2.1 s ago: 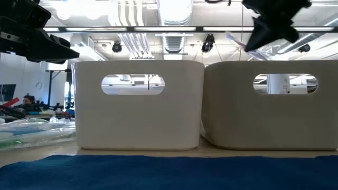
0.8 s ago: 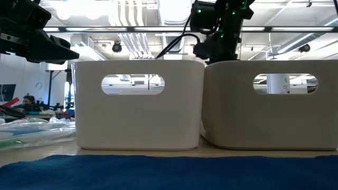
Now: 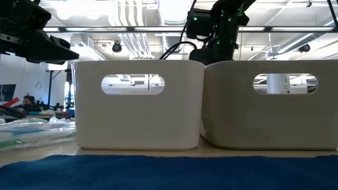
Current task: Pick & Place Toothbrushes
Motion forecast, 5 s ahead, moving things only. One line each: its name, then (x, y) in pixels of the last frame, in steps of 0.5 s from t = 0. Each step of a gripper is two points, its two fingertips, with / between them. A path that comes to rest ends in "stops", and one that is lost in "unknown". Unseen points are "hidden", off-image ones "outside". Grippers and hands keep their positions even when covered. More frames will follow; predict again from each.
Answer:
robot's right gripper: (213, 97)/(213, 97) (215, 104)/(215, 104) (215, 113)/(215, 113) (210, 113)/(212, 113) (207, 108)/(213, 111) (206, 73)/(210, 77) (243, 56)/(245, 57) (252, 49)/(251, 49) (244, 66)/(244, 66) (248, 82)/(248, 82) (256, 97)/(255, 97)

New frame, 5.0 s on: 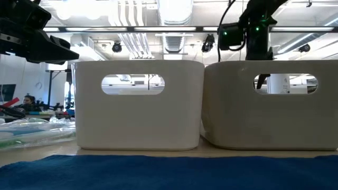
robot's right gripper: (256, 97)/(255, 97) (254, 107)/(248, 106) (259, 116)/(248, 114) (261, 126)/(252, 125) (256, 124)/(254, 124) (254, 117)/(252, 117) (250, 92)/(248, 92) (225, 36)/(225, 35) outside outside outside

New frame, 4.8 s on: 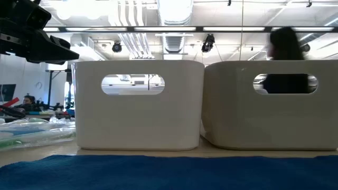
wrapped blue toothbrush: hidden hidden hidden hidden (241, 4) (260, 29) (263, 54) (264, 75) hidden hidden hidden
beige plastic bin: (275, 105) (275, 105) (275, 105) (275, 105) (275, 105) (275, 105) (275, 105) (275, 105) (279, 105) (282, 104) (283, 104)
robot's right gripper: outside outside outside outside (233, 7)/(234, 9) (251, 33)/(252, 34) (250, 58)/(251, 59) (245, 74)/(247, 75) (253, 99)/(254, 99) (251, 111)/(252, 112) (249, 118)/(251, 118)

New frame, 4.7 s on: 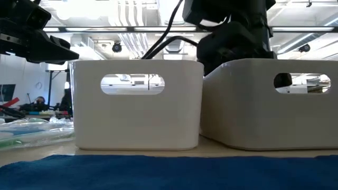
beige plastic bin: (283, 104) (283, 104) (283, 104) (283, 105) (280, 105) (277, 105) stops
robot's right gripper: (253, 121)/(254, 121) (240, 103)/(245, 106) (254, 83)/(265, 90) (318, 75)/(320, 76) outside (328, 103)/(328, 103) (331, 90)/(331, 90) (251, 39)/(251, 39) (230, 34)/(230, 34) (248, 44)/(248, 44) (254, 17)/(254, 17)

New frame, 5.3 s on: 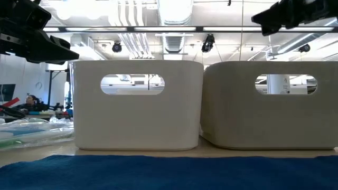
robot's left gripper: (77, 63)/(77, 63) (77, 63)/(77, 63) (78, 61)/(77, 61) (78, 61)/(78, 61) (80, 57)/(80, 57) (89, 42)/(88, 39) (92, 44)/(85, 37) (83, 64)/(65, 56) (64, 79)/(53, 66) (56, 93)/(53, 82) (55, 104)/(56, 91)
robot's right gripper: (251, 20)/(251, 20) (253, 47)/(253, 47) (266, 46)/(266, 46) (267, 56)/(266, 56) stops

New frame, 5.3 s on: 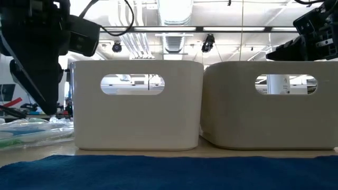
wrapped green toothbrush: (27, 140) (27, 140) (27, 140) (27, 140) (27, 140) (27, 140) (27, 141) (27, 141) (23, 141) (11, 134) (3, 116)
robot's left gripper: (53, 111)/(53, 99) (43, 105)/outside (59, 97)/(19, 105) (63, 95)/(40, 107) (48, 96)/(31, 110) (43, 129)/(29, 138) (34, 144)/(21, 151) (11, 174)/(4, 176) outside outside outside

